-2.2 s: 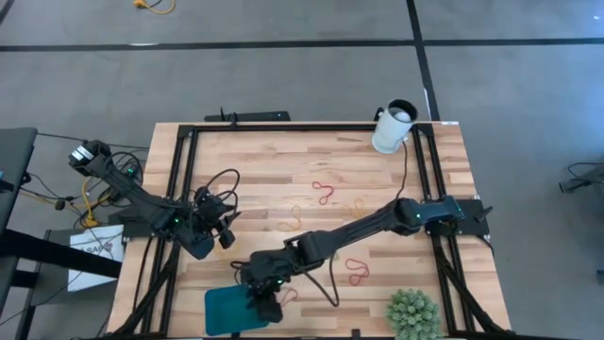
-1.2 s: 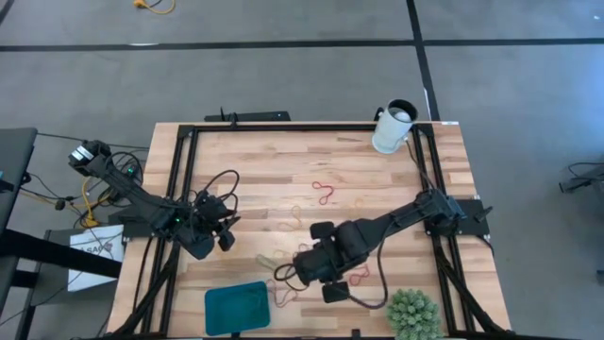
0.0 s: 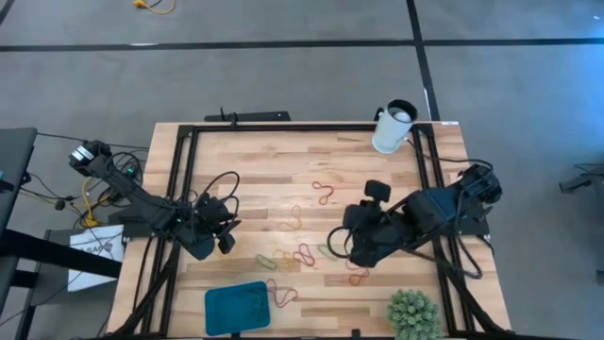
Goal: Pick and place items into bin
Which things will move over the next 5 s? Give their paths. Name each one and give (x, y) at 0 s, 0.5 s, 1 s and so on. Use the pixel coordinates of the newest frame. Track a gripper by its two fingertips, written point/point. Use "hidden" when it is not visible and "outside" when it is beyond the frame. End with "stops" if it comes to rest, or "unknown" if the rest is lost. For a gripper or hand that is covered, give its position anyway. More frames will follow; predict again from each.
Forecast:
yellow rubber band: (221, 246) hidden hidden hidden hidden hidden (232, 302) (235, 304) (237, 302) stops
robot's left gripper: (238, 216)/(240, 221) (228, 242)/(230, 248) (226, 237)/(228, 242) (226, 242)/(226, 244) (240, 249)/(240, 249) (225, 286)/(225, 286) (224, 301)/(224, 301) (226, 299)/(226, 299) (232, 297)/(232, 297) (235, 301)/(235, 301) (237, 300)/(237, 300)
robot's right gripper: (348, 224)/(350, 215) (342, 231)/(343, 222) (346, 219)/(346, 210) (354, 218)/(353, 209) (338, 233)/(338, 226) (332, 238)/(333, 231) stops

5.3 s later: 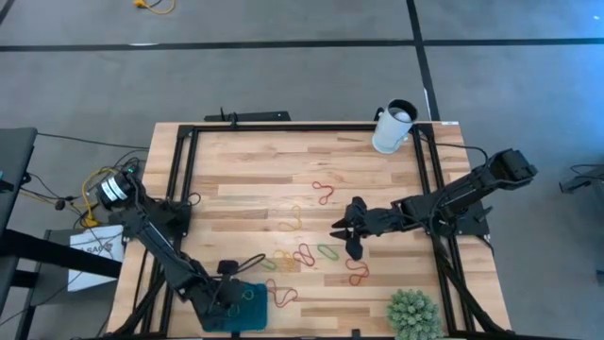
yellow rubber band: (354, 210) (354, 210) hidden (354, 210) hidden hidden hidden (259, 270) (226, 302) (240, 301) (244, 298)
robot's left gripper: (239, 299)/(239, 299) (237, 305)/(236, 307) (239, 302)/(237, 310) (243, 280)/(241, 288) (245, 267)/(243, 275) (245, 267)/(243, 275) (246, 265)/(244, 273) (233, 229)/(233, 238) (230, 226)/(230, 235) stops
robot's right gripper: (330, 234)/(331, 227) (329, 232)/(331, 225) (340, 232)/(342, 226) (352, 220)/(355, 214) (353, 219)/(356, 213) (354, 217)/(355, 214) (322, 221)/(322, 221) (257, 274)/(257, 274) (228, 302)/(228, 302) (243, 303)/(242, 301) (244, 307)/(242, 299)

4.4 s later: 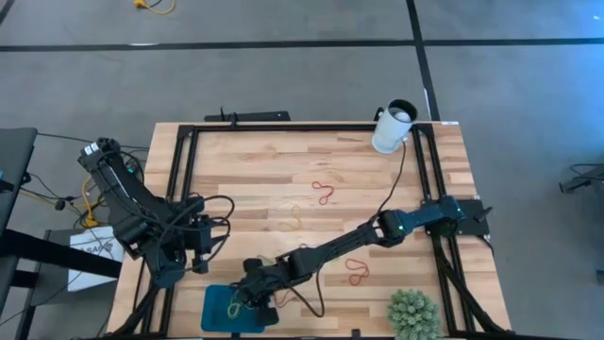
teal plastic bin: (233, 309) (233, 309) (233, 309) (233, 309) (238, 298) (241, 293) stops
yellow rubber band: (241, 304) (241, 304) (241, 304) (241, 304) (242, 297) (245, 290) (247, 286) stops
yellow rubber band: (240, 301) (243, 298) (247, 298) (247, 297) (250, 290) (252, 285) stops
yellow rubber band: hidden hidden hidden hidden hidden hidden hidden (260, 268) (245, 282) (243, 291) (243, 292)
robot's left gripper: (229, 225)/(230, 234) (229, 226)/(230, 234) (234, 215)/(237, 223) (279, 255)/(279, 263) (286, 257)/(285, 264) (286, 258)/(286, 260) (274, 265)/(274, 265) (255, 261)/(255, 261) (239, 286)/(239, 286) (245, 290)/(245, 290) (245, 286)/(245, 292)
robot's right gripper: (242, 303)/(242, 302) (244, 307)/(242, 300) (279, 280)/(277, 273) (335, 236)/(334, 228) (341, 213)/(341, 205) (338, 207)/(339, 199) (338, 207)/(339, 200) (338, 207)/(339, 200) (338, 207)/(338, 200) (328, 216)/(328, 208) (309, 235)/(308, 229)

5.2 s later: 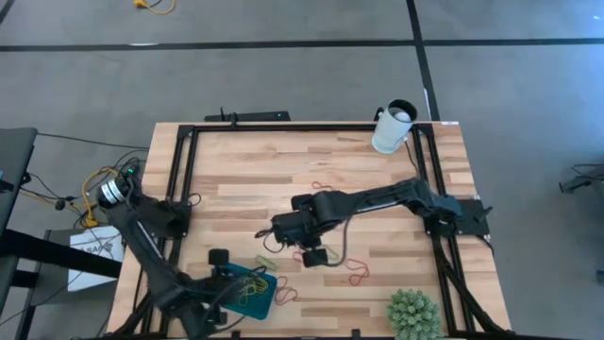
yellow rubber band: hidden (292, 220) (292, 220) (292, 220) (292, 220) (292, 220) (292, 220) (290, 223) (279, 238) (260, 262) (248, 281)
robot's left gripper: (241, 277)/(241, 283) (214, 247)/(215, 254) (210, 249)/(211, 255) (211, 249)/(212, 256) (213, 249)/(214, 256) (218, 242)/(220, 249) stops
robot's right gripper: (303, 238)/(302, 232) (297, 217)/(295, 212) (319, 234)/(318, 229) (309, 209)/(308, 203) (309, 207)/(310, 202) (302, 224)/(301, 218) (299, 228)/(299, 223) (299, 228)/(299, 226) (275, 237)/(275, 237) (253, 265)/(253, 265) (253, 279)/(253, 279)

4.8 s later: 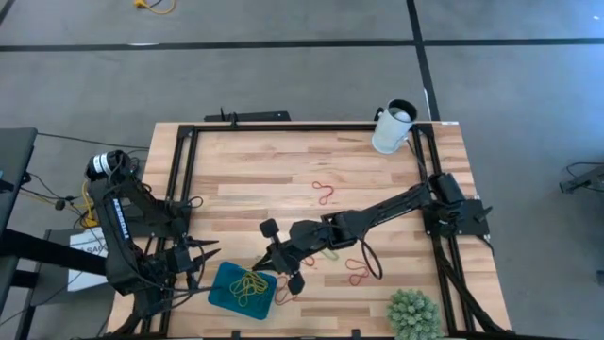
robot's left gripper: (218, 242)/(220, 248) (219, 242)/(220, 248) (218, 242)/(220, 248) (218, 242)/(220, 248) (221, 237)/(223, 243) (234, 217)/(237, 222) (270, 236)/(270, 242) (273, 259)/(271, 264) (271, 262)/(269, 267) (271, 263)/(270, 265) (266, 257)/(266, 257)
robot's right gripper: (253, 270)/(253, 270) (249, 290)/(249, 290) (247, 286)/(247, 286) (250, 289)/(248, 285) (257, 285)/(254, 278) (308, 237)/(306, 232) (336, 193)/(335, 188) (333, 201)/(333, 197) (328, 209)/(328, 205) stops

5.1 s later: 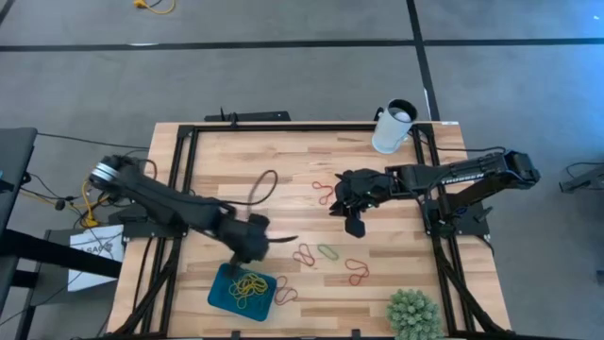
green rubber band: (327, 252) (327, 252) (327, 252) (327, 252) (327, 252) hidden hidden hidden (264, 247) (232, 272) (236, 280)
robot's left gripper: (260, 259)/(260, 259) (243, 286)/(243, 286) (242, 277)/(242, 277) (240, 275)/(240, 280) (233, 247)/(233, 253) (233, 204)/(235, 210) (230, 196)/(232, 202) (230, 194)/(232, 200) (225, 180)/(229, 185) stops
robot's right gripper: (329, 214)/(329, 211) (328, 212)/(328, 208) (328, 209)/(328, 205) (326, 212)/(326, 208) (326, 244)/(326, 237) (329, 248)/(329, 241) (325, 251)/(326, 244) (324, 249)/(324, 248) (265, 246)/(265, 245) (230, 269)/(230, 269) (233, 275)/(233, 274)

